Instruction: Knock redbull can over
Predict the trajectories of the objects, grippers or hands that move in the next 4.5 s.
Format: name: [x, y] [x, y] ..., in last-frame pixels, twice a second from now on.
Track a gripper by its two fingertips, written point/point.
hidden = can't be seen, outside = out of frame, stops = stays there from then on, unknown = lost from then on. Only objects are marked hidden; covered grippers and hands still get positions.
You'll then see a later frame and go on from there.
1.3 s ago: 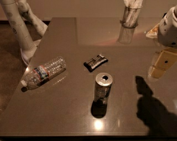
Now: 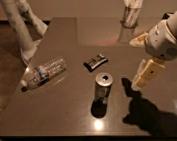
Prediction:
red bull can: [103, 89] [103, 89] [103, 89] [102, 89] [102, 89] [106, 87] [120, 79] [133, 72] [137, 72] [137, 74]
robot gripper: [135, 89]/[131, 43] [124, 98]/[118, 53] [115, 107]/[105, 60] [108, 102]/[100, 66] [101, 98]/[96, 73] [101, 92]/[97, 75] [113, 83]/[110, 68] [125, 74]/[124, 62] [130, 74]/[128, 63] [130, 77]/[129, 67]

